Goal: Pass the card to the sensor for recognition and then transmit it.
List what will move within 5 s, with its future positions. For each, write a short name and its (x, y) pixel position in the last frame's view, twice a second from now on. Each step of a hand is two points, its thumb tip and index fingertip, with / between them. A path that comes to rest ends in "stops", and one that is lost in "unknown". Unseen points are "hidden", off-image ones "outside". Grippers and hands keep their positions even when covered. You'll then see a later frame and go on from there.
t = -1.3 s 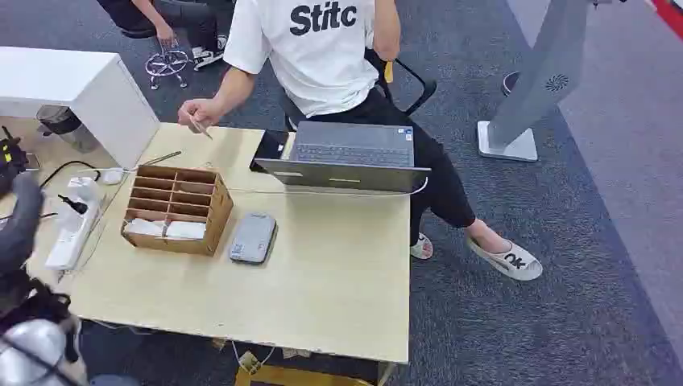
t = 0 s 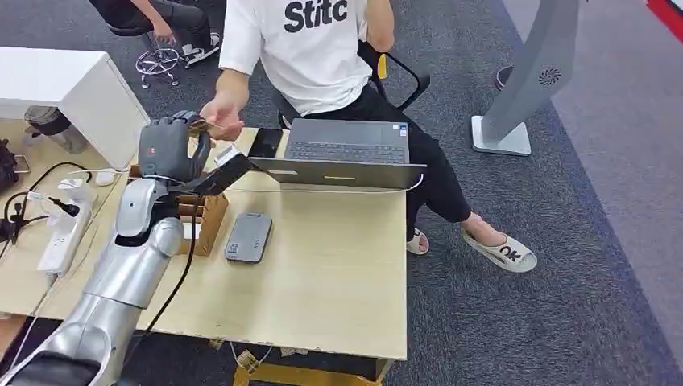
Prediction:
tan patterned card: (208, 125) (237, 186) (232, 214) (235, 230) (242, 231) (216, 202) (189, 172) (191, 137) (208, 154) (219, 164) (219, 164)
robot hand: (205, 132)/(197, 117) (235, 192)/(230, 177) (231, 219)/(227, 206) (234, 232)/(233, 221) (241, 235)/(241, 223) (214, 205)/(214, 193) (188, 176)/(186, 164) (190, 183)/(185, 138) (204, 232)/(196, 166) (169, 243)/(169, 180) (170, 255)/(175, 193)
human hand on the left: (208, 121)/(212, 133) (226, 126)/(220, 136) (225, 130)/(218, 139) (225, 131)/(220, 141) (225, 132)/(220, 141) (208, 145)/(198, 148) (190, 157)/(175, 156) (193, 132)/(175, 131) (193, 147)/(181, 143) stops
background person's hand: (173, 37)/(168, 44) (172, 37)/(166, 45) (172, 37)/(166, 45) (172, 37)/(166, 45) (173, 39)/(168, 47) (173, 38)/(168, 46) (173, 38)/(168, 45) (174, 37)/(169, 45) (186, 19)/(185, 29) outside outside

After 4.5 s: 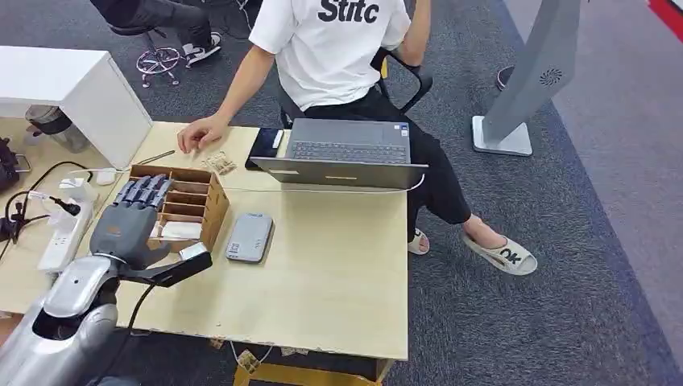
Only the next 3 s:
tan patterned card: hidden hidden hidden hidden hidden (120, 124) (179, 119)
robot hand: (169, 243)/(169, 180) (170, 255)/(175, 193) (178, 245)/(179, 212) (180, 234)/(178, 219) (159, 199)/(156, 185) (120, 129)/(115, 115) (141, 139)/(113, 95)
human hand on the left: (192, 147)/(181, 148) (192, 146)/(182, 148) (195, 147)/(187, 149) (196, 143)/(187, 146) (170, 142)/(168, 156) (127, 121)/(131, 144) (164, 115)/(146, 119)
human hand on the right: outside outside outside outside outside (398, 45)/(391, 54) (410, 80)/(402, 93)

